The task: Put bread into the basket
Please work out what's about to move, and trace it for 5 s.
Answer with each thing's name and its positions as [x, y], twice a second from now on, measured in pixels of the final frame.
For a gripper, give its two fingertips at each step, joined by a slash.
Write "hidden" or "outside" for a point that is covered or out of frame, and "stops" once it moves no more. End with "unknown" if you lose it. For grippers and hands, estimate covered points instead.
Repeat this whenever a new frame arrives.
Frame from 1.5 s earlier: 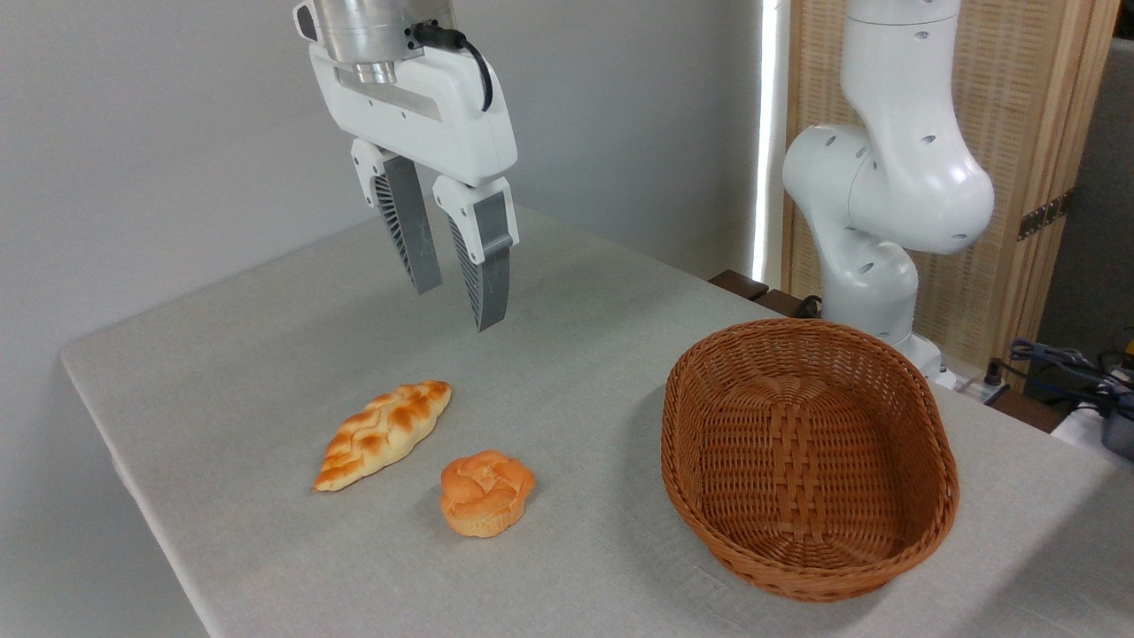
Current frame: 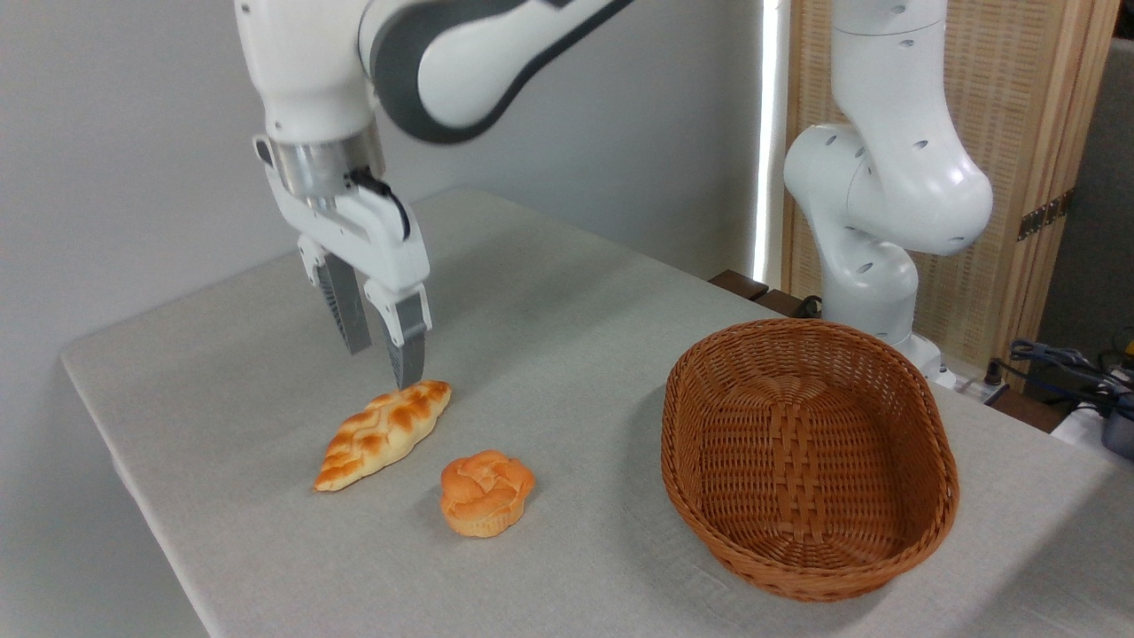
long braided bread: [383, 434] [383, 434] [383, 434] [383, 434] [383, 436] [383, 438] [379, 436] [377, 436] [377, 436] [397, 426] [494, 376]
white gripper with gray fingers: [358, 349]/[409, 385] [368, 370]/[417, 404] [379, 391]/[424, 423] [387, 399]/[422, 430] [392, 402]/[428, 434] [397, 404]/[436, 438] [385, 406]/[418, 436] [381, 406]/[415, 436] [383, 407]/[411, 432] [404, 398]/[426, 419] [501, 353]/[520, 372]

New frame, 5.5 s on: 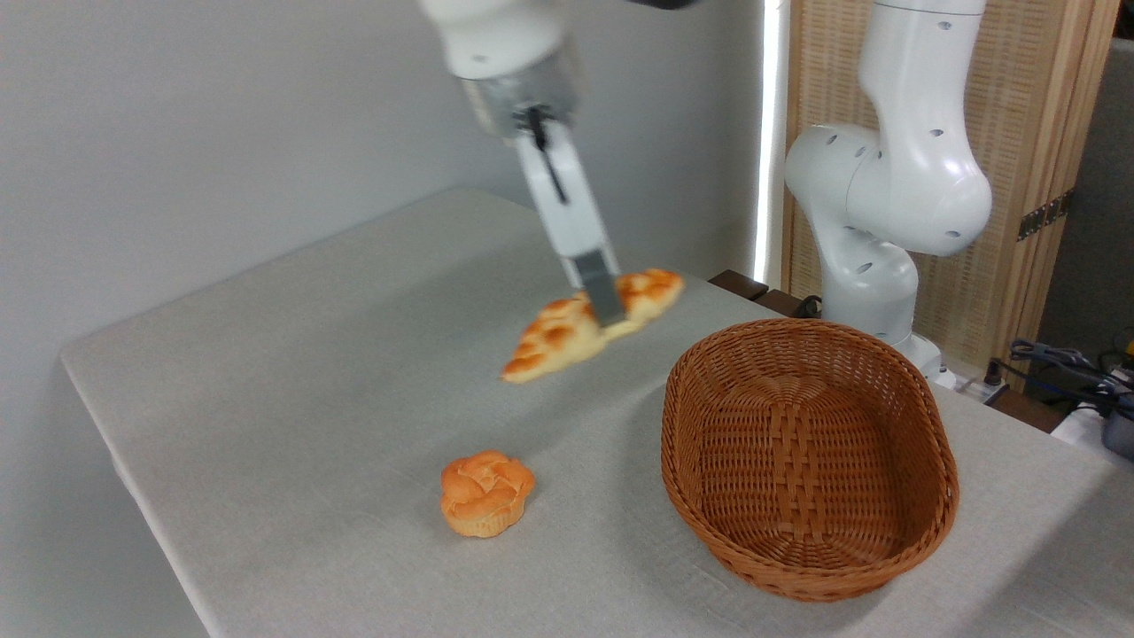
long braided bread: [592, 326] [682, 321] [730, 328] [738, 347] [747, 366] [755, 385] stops
white gripper with gray fingers: [599, 307]/[613, 324] [693, 308]/[695, 331] [748, 319]/[744, 342] [751, 329]/[747, 355] [754, 339]/[750, 368] [757, 349]/[753, 381] [712, 309]/[706, 351] [555, 265]/[571, 310] [441, 257]/[495, 312] [434, 276]/[496, 322] [431, 284]/[494, 327]

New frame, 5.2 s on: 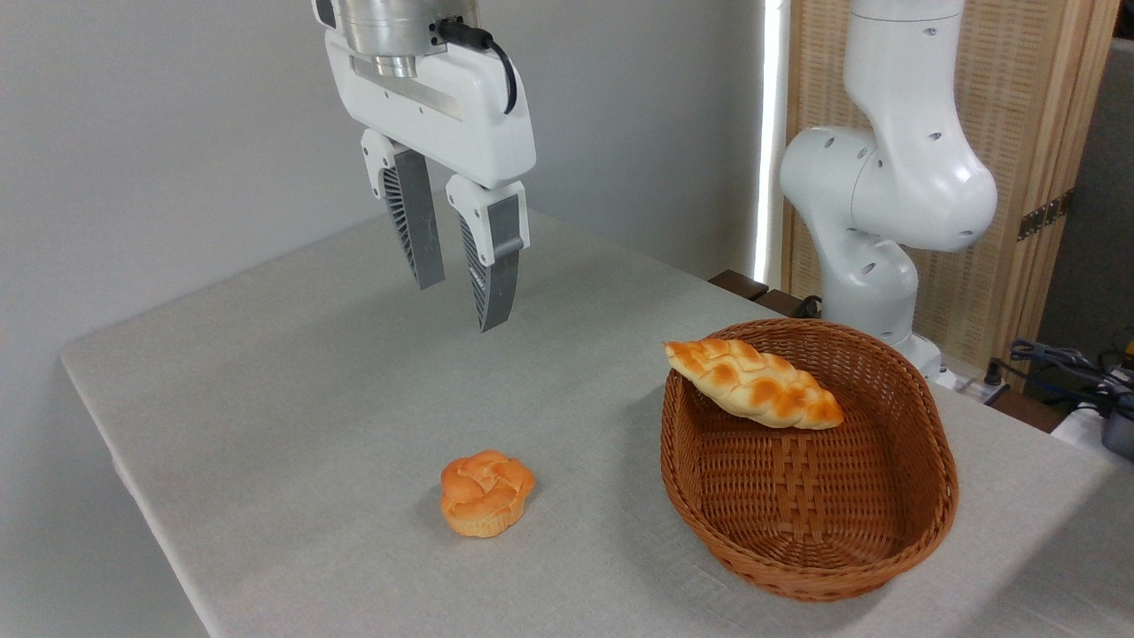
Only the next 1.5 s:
white gripper with gray fingers: [431, 284]/[493, 328] [431, 289]/[488, 327] [438, 297]/[500, 336] [445, 303]/[510, 342]

